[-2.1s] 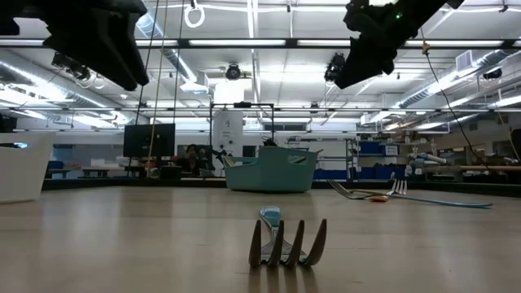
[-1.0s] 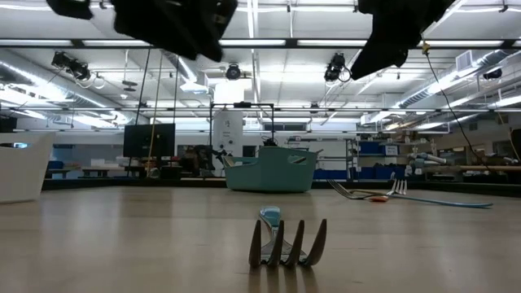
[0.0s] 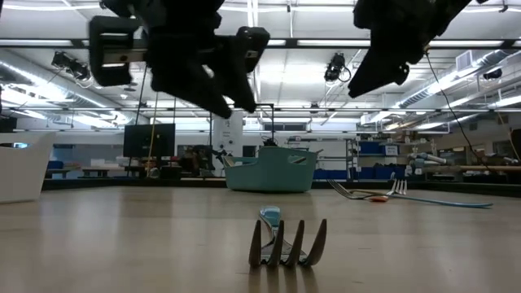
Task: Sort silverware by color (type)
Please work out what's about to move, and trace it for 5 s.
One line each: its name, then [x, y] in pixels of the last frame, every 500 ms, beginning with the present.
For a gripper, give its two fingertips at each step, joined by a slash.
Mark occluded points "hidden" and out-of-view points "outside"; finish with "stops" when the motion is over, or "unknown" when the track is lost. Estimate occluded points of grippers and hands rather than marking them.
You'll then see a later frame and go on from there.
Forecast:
blue-handled fork: [405, 198] [405, 198] [405, 198] [406, 198] [406, 198] [400, 173] [392, 142] [414, 117] [437, 93] [473, 75] [503, 67]
robot's left gripper: [250, 107]/[227, 113] [206, 139]/[180, 147] [182, 172]/[157, 181] [179, 143]/[160, 151] [174, 129]/[158, 136] [174, 105]/[159, 111] [174, 106]/[159, 111] [174, 105]/[159, 111] [182, 103]/[167, 111] [189, 99]/[174, 105] [203, 79]/[188, 83]
robot's right gripper: [349, 89]/[350, 95] [342, 134]/[343, 137] [384, 190]/[386, 187] [402, 200]/[402, 199] [403, 201]/[403, 201] [395, 180]/[395, 180] [387, 143]/[387, 143] [409, 126]/[409, 126] [436, 98]/[436, 98] [494, 77]/[494, 77] outside

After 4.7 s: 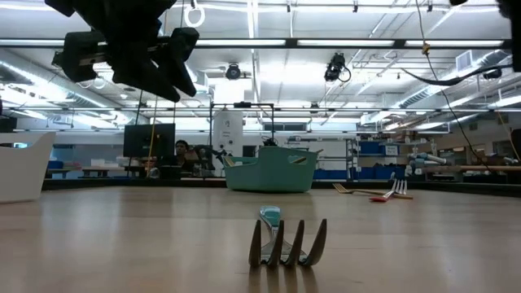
blue-handled fork: [492, 69] [511, 66] [517, 67] hidden hidden hidden hidden hidden hidden hidden hidden
robot's left gripper: [194, 94]/[180, 99] [209, 68]/[195, 72] [219, 79]/[204, 84] [232, 83]/[218, 89] stops

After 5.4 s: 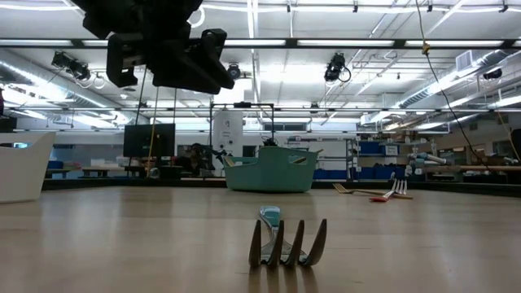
robot's left gripper: [232, 85]/[219, 90] [227, 92]/[214, 97] [217, 105]/[204, 107] [209, 113]/[197, 113] [209, 114]/[197, 113] [231, 91]/[222, 89] [267, 88]/[261, 87] [281, 96]/[278, 93] [285, 95]/[280, 91] [280, 100]/[274, 95] [261, 124]/[253, 121]
robot's right gripper: outside outside outside outside [480, 87]/[478, 84] [453, 86]/[451, 82] [454, 93]/[453, 89] [439, 100]/[440, 98] [409, 109]/[411, 109] [393, 122]/[392, 121] [381, 144]/[378, 144]

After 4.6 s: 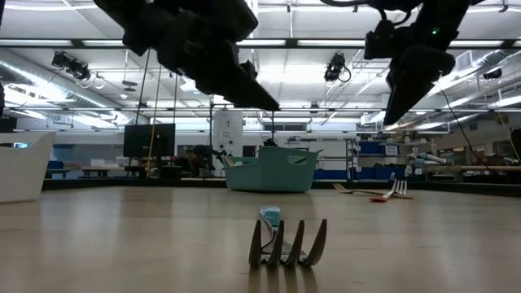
red-handled fork: [390, 193] [390, 193] [390, 193] [390, 193] [391, 193] [393, 193] [390, 191] [377, 177] [365, 157] [364, 146] [356, 136]
robot's left gripper: [275, 106]/[269, 102] [261, 124]/[253, 121] [263, 122]/[256, 119] [222, 146]/[211, 145] [184, 125]/[169, 121] [176, 121]/[159, 115] [173, 120]/[157, 114] [175, 121]/[159, 115] [175, 124]/[160, 119] [173, 151]/[159, 151] [166, 173]/[153, 173]
robot's right gripper: [388, 124]/[386, 123] [381, 151]/[377, 150] [398, 183]/[391, 181] [399, 189]/[391, 187] [399, 193]/[391, 191] [401, 198]/[396, 197] [399, 196]/[397, 196] [386, 179]/[385, 179] [378, 160]/[376, 160] [379, 151]/[377, 151] [372, 142]/[371, 142]

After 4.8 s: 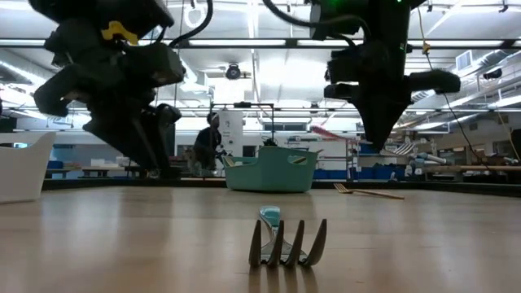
red-handled fork: [363, 142] [346, 127] [330, 112] [321, 107] [305, 99] [293, 79] [285, 61] [286, 56] [286, 68] [278, 86] [249, 104]
robot's left gripper: [167, 168]/[155, 169] [173, 167]/[161, 167] [166, 165]/[152, 164] [201, 135]/[190, 137] [246, 73]/[242, 70] [257, 32]/[250, 26] outside outside outside [262, 8]/[262, 8] [249, 36]/[249, 36]
robot's right gripper: [376, 149]/[374, 148] [363, 132]/[362, 133] [343, 125]/[342, 125] [331, 119]/[330, 120] [317, 110]/[316, 110] [295, 95]/[294, 95] [288, 69]/[286, 70] [289, 64]/[288, 65] [287, 64]/[284, 69] [301, 71]/[291, 86] [309, 95]/[303, 102]

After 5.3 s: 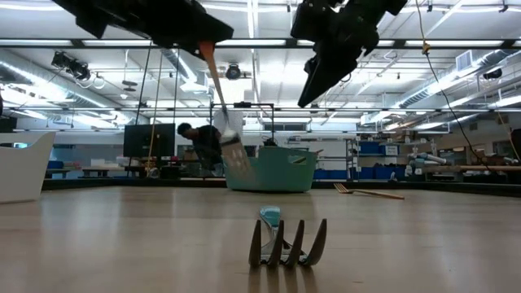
red-handled fork: [223, 106] [178, 89] [111, 74] [29, 59] [2, 16] hidden [10, 122] hidden hidden hidden hidden
robot's left gripper: [230, 34]/[230, 34] [200, 24]/[200, 24] outside [99, 11]/[99, 11] outside [29, 26]/[29, 26] outside outside outside outside [100, 93]/[95, 86]
robot's right gripper: [306, 100]/[301, 105] [303, 109]/[304, 108] [304, 111]/[305, 109] [304, 114]/[305, 112] [301, 113]/[302, 112] [300, 113]/[302, 113] [300, 113]/[302, 113] [299, 112]/[301, 112] [298, 111]/[300, 112] [297, 111]/[298, 111] [294, 108]/[297, 109]

